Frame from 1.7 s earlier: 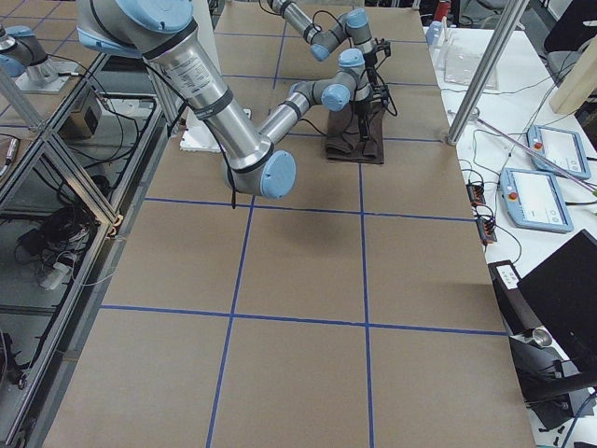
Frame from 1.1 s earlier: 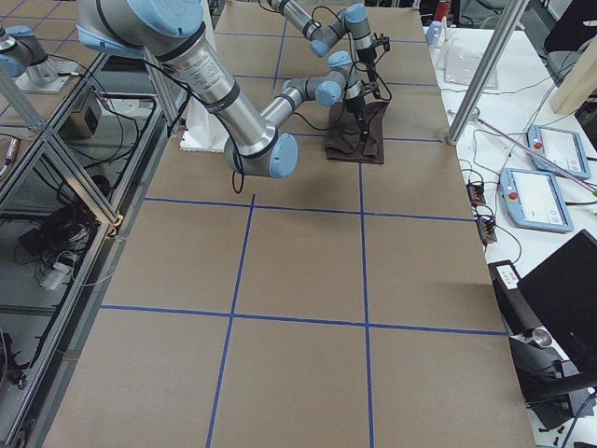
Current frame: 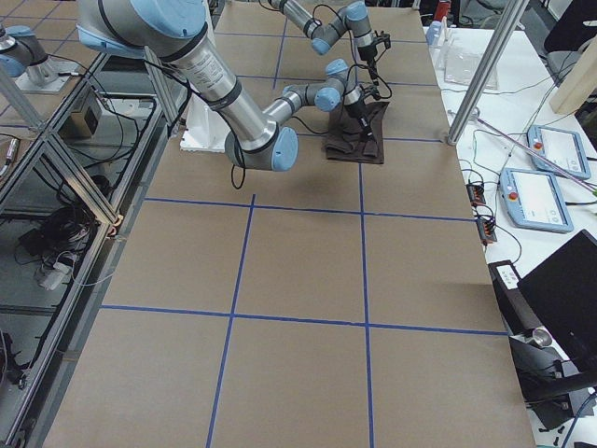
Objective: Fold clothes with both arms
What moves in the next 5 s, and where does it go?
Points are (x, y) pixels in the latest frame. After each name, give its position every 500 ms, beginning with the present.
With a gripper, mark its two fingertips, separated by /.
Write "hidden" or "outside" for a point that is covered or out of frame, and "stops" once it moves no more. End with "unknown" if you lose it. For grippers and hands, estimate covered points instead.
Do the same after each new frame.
dark brown garment: (356, 133) (360, 135) (364, 137) stops
robot's right gripper: (371, 137)/(372, 139) (389, 145)/(389, 146) (399, 141)/(401, 144) (373, 121)/(379, 130) (358, 128)/(364, 134) (357, 133)/(364, 138) (358, 136)/(363, 139) (357, 136)/(361, 138) (356, 136)/(360, 139) (359, 138)/(359, 138) (374, 138)/(374, 138)

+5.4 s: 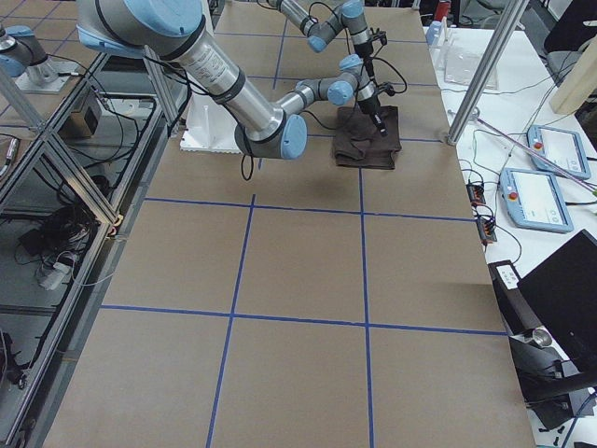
robot's left gripper: (372, 76)/(373, 84) (371, 76)/(373, 84) (371, 76)/(373, 84) (371, 76)/(373, 84) (371, 76)/(373, 84) (371, 76)/(373, 84) (371, 76)/(373, 84) (371, 76)/(373, 84) (371, 76)/(373, 84) (370, 75)/(372, 83) (354, 57)/(352, 66)
robot's right gripper: (384, 135)/(384, 135) (360, 128)/(363, 132) (354, 130)/(359, 135) (356, 135)/(360, 138) (356, 136)/(360, 139) (357, 140)/(359, 141) (362, 138)/(362, 138) (380, 142)/(380, 142) (390, 146)/(390, 146) (397, 136)/(401, 141) (395, 135)/(402, 150)

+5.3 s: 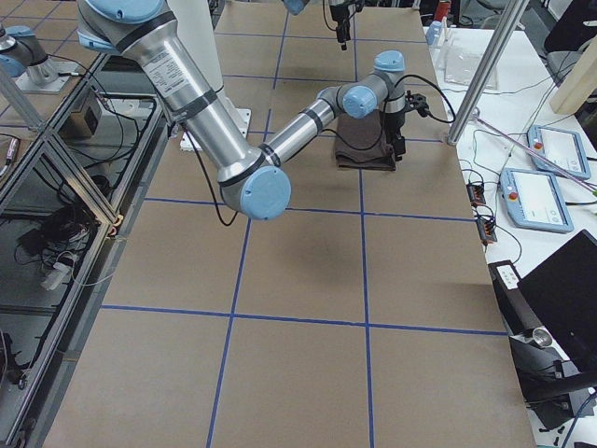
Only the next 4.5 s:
robot's left gripper: (347, 35)/(342, 45) outside/(334, 5) outside outside stops
robot's right gripper: (386, 150)/(395, 166) (348, 221)/(359, 243) (296, 278)/(299, 308) (273, 287)/(270, 320) stops

